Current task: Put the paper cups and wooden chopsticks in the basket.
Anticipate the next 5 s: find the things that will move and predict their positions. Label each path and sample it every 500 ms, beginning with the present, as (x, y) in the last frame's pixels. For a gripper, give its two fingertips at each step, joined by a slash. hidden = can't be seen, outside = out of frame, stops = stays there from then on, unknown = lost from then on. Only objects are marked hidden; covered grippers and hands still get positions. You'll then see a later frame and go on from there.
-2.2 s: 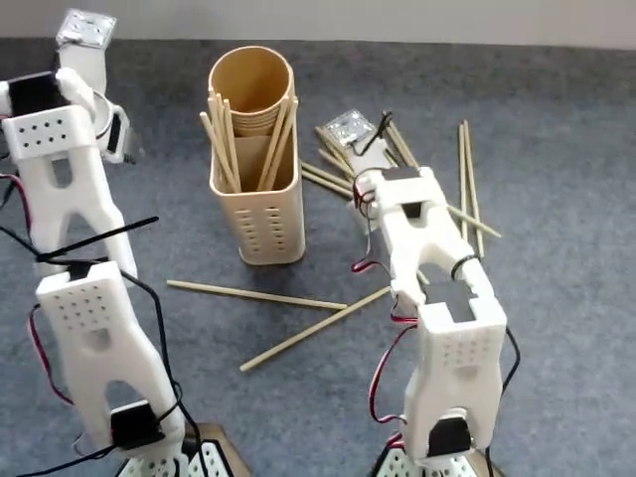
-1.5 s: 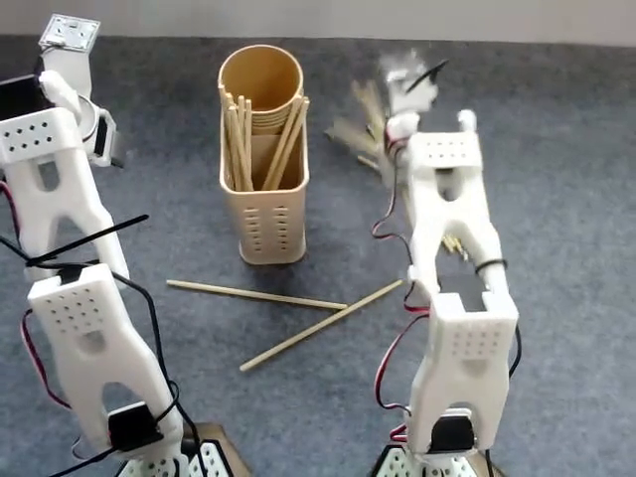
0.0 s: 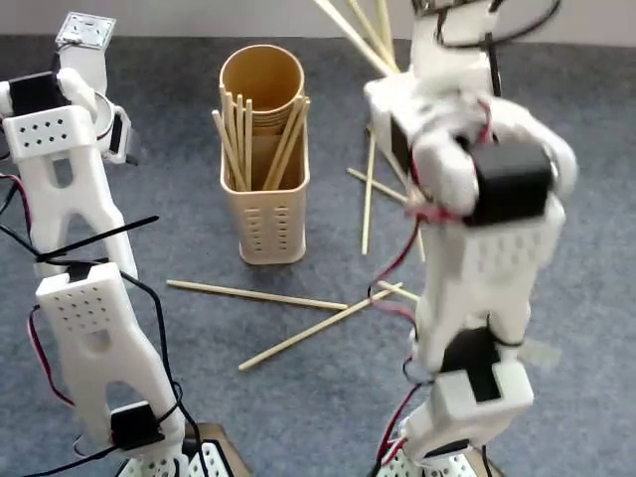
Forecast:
wooden chopstick: (376, 62) (349, 122) (323, 137) (328, 77) (291, 64) (243, 70) (235, 70) (243, 153) (245, 174) stops
wooden chopstick: (388, 58) (351, 107) (328, 130) (337, 71) (295, 57) (246, 64) (236, 62) (316, 175) (337, 213) stops
wooden chopstick: (396, 55) (363, 102) (342, 122) (348, 69) (301, 57) (250, 65) (240, 65) (363, 210) (394, 246) stops
wooden chopstick: (403, 84) (378, 148) (360, 170) (360, 109) (310, 80) (258, 87) (252, 87) (269, 67) (373, 140) (399, 204) hidden
wooden chopstick: (370, 182) (370, 182) hidden (370, 182) hidden (370, 182) (370, 182) hidden (351, 181) (351, 181) (346, 188)
left gripper: (136, 161)/(114, 155) (141, 176)/(118, 168) (142, 186)/(119, 177) (140, 200)/(117, 191) (138, 213)/(115, 202) (128, 220)/(106, 209) (128, 220)/(106, 210) (128, 221)/(106, 210) (128, 221)/(106, 210) (114, 224)/(93, 213) (108, 223)/(87, 213)
right gripper: (409, 104)/(423, 99) (380, 151)/(394, 146) (355, 163)/(369, 157) (337, 89)/(353, 83) (271, 40)/(290, 29) (241, 68)/(255, 63) (227, 69)/(246, 60) (265, 71)/(307, 64) (379, 165)/(422, 160) (387, 242)/(425, 233) (357, 246)/(394, 231)

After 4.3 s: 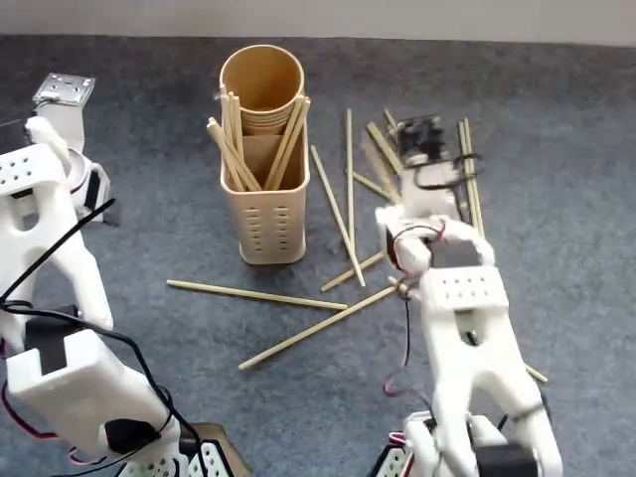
beige plastic basket: (266, 179) (266, 179) (265, 178) (268, 155) (258, 156) stops
stack of brown paper cups: (261, 97) (261, 97) (261, 96) (263, 74) (252, 74) stops
wooden chopstick: (245, 174) (245, 174) (244, 173) (247, 147) (237, 149) stops
wooden chopstick: (399, 204) hidden (353, 241) (353, 241) (353, 241) (353, 241) (353, 241) (353, 241) (378, 211) (336, 149) (240, 336)
wooden chopstick: (351, 181) (351, 181) (338, 199) (338, 199) (338, 199) (340, 194) (340, 194) (336, 189) (369, 142) (333, 55) (261, 65)
left gripper: (118, 224)/(97, 213) (108, 224)/(87, 214) (107, 222)/(87, 212) (96, 225)/(77, 215) (95, 225)/(75, 215) (95, 225)/(75, 215) (95, 225)/(75, 215) (95, 225)/(75, 215) (95, 225)/(75, 215) (98, 230)/(78, 219) (102, 238)/(81, 228)
right gripper: (397, 231)/(437, 224) (372, 258)/(407, 246) (336, 227)/(374, 209) (330, 207)/(368, 195) (322, 205)/(358, 192) (336, 199)/(376, 189) (340, 227)/(374, 216) (342, 229)/(353, 225) (372, 187)/(383, 184) (316, 48)/(330, 44) (252, 52)/(266, 50)

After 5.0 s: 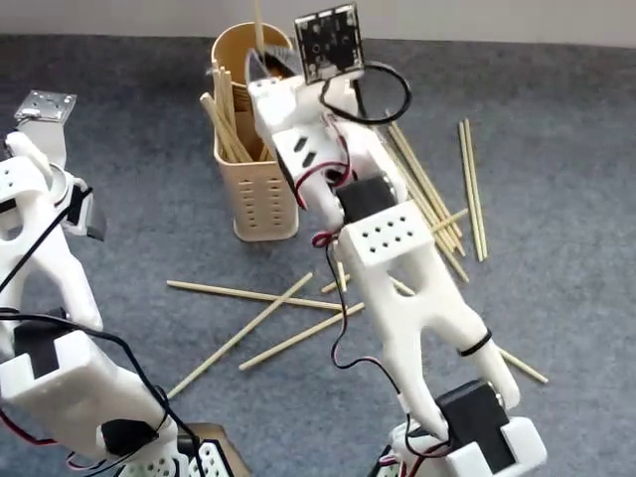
wooden chopstick: (331, 218) (331, 218) (331, 218) (331, 218) (332, 221) (329, 191) (318, 106) (301, 71) (275, 110) (249, 150) (238, 166)
wooden chopstick: (261, 65) (249, 108) (237, 151) stops
left gripper: (102, 238)/(81, 228) (102, 238)/(81, 228) (101, 238)/(81, 228) (87, 241)/(68, 230) (85, 241)/(66, 231) (84, 242)/(64, 232) (84, 242)/(64, 232) (86, 241)/(66, 230) (92, 236)/(72, 226) (99, 231)/(78, 221) (131, 263)/(110, 253)
right gripper: (252, 52)/(266, 50) (257, 84)/(285, 78) (262, 117)/(304, 105) (337, 210)/(374, 196) (327, 237)/(349, 227) (323, 199)/(334, 194) (310, 99)/(324, 96) (305, 75)/(322, 68) (313, 161)/(335, 147) (320, 248)/(348, 225) (369, 265)/(401, 248)

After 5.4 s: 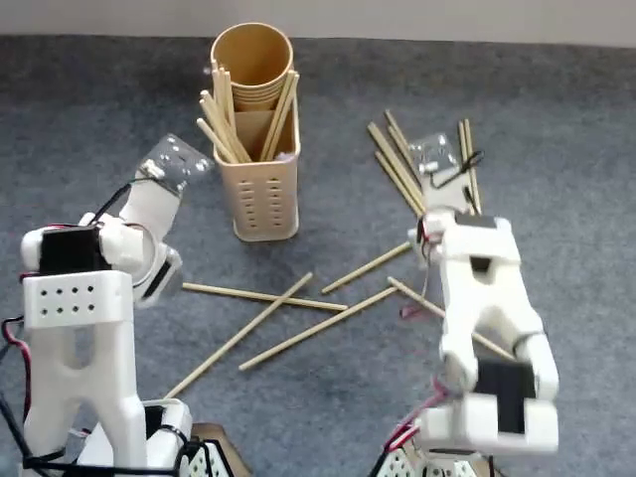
wooden chopstick: (395, 250) (395, 250) (392, 251) (386, 224) (394, 223) (417, 266) stops
wooden chopstick: (410, 187) (412, 186) (416, 185) (423, 134) (397, 82) (340, 68) (263, 88) (221, 85) (224, 113) stops
wooden chopstick: (424, 174) (423, 175) (423, 179) (430, 127) (403, 73) (344, 60) (270, 78) (229, 80) (245, 80) (252, 84) (268, 92)
wooden chopstick: (426, 190) (424, 189) (425, 189) (433, 138) (407, 88) (348, 75) (276, 100) (236, 99) (243, 137) (245, 139) (248, 143)
left gripper: (167, 303)/(145, 293) (163, 294)/(141, 292) (164, 293)/(142, 293) (165, 294)/(143, 294) (166, 296)/(144, 296) (167, 297)/(145, 297) (167, 297)/(145, 297) (168, 299)/(146, 299) (168, 299)/(146, 299) (168, 299)/(146, 299) (151, 269)/(130, 271)
right gripper: (425, 243)/(460, 238) (420, 217)/(449, 210) (422, 208)/(440, 203) (429, 158)/(443, 155) (394, 92)/(409, 88) (323, 45)/(340, 39) (248, 60)/(268, 56) (213, 75)/(230, 69) (210, 70)/(254, 62) (235, 83)/(277, 69) (295, 112)/(334, 99)

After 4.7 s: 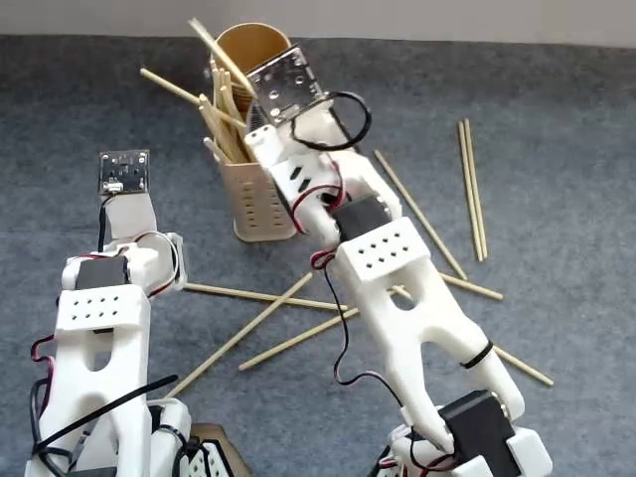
stack of brown paper cups: (252, 74) (252, 74) (252, 74) (256, 76) (262, 81) (268, 86) stops
wooden chopstick: (237, 149) (237, 149) (237, 149) (237, 153) (235, 161) (234, 168) stops
wooden chopstick: (237, 151) (237, 151) (237, 151) (236, 156) (234, 164) (233, 173) stops
wooden chopstick: (225, 115) (225, 116) (226, 117) (222, 151) (215, 207) (208, 263) (206, 284) stops
wooden chopstick: (250, 89) (283, 94) (255, 131) (256, 168) (277, 205) (298, 242) (319, 271) (332, 286) stops
wooden chopstick: (245, 139) (249, 146) (249, 146) (248, 149) (245, 155) (243, 161) stops
wooden chopstick: (471, 191) (471, 191) (471, 191) (471, 191) (471, 191) (471, 191) (471, 191) (471, 191) (469, 171) (465, 123) (460, 74)
wooden chopstick: (476, 188) (476, 188) (476, 188) (476, 188) (476, 188) (476, 188) (476, 188) (476, 188) (475, 169) (472, 121) (469, 73)
left gripper: (168, 299)/(146, 299) (137, 243)/(116, 246) (146, 99)/(122, 104) (165, 47)/(141, 51) (193, 56)/(169, 57) (220, 64)/(197, 62) (153, 136)/(130, 132) (108, 237)/(85, 233) (157, 287)/(135, 285) stops
right gripper: (254, 101)/(294, 87) (330, 121)/(370, 109) (361, 207)/(400, 199) (371, 244)/(409, 236) (367, 248)/(404, 239) (362, 252)/(399, 242) (376, 255)/(412, 246) (423, 242)/(458, 237) (467, 199)/(500, 199) (463, 145)/(489, 145) (460, 92)/(478, 92)

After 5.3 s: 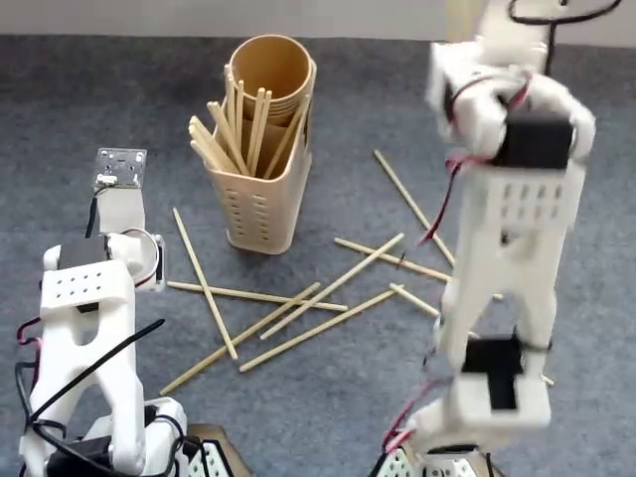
wooden chopstick: (234, 183) (234, 183) (234, 183) (234, 183) (233, 182) (232, 182) (233, 183) (230, 179) stops
wooden chopstick: (233, 176) (233, 176) (233, 176) (233, 176) (232, 176) (231, 175) (232, 175) (231, 169) (231, 162) stops
wooden chopstick: (457, 45) (320, 61) (252, 87) (214, 111) (197, 149) (209, 157) stops
wooden chopstick: (467, 45) (325, 61) (257, 86) (239, 95) (239, 179) (229, 288) stops
left gripper: (156, 289)/(134, 287) (158, 293)/(136, 291) (158, 293)/(136, 291) (158, 293)/(136, 291) (154, 288)/(132, 286) (142, 267)/(120, 264) (167, 269)/(144, 261) (226, 306)/(203, 295) (196, 264)/(172, 262) (174, 238)/(150, 244) (217, 266)/(195, 276)
right gripper: (457, 60)/(471, 60) (311, 66)/(330, 63) (254, 110)/(271, 107) (243, 119)/(268, 110) (282, 140)/(323, 126) (362, 220)/(401, 207) (397, 293)/(432, 284) (394, 323)/(425, 315) stops

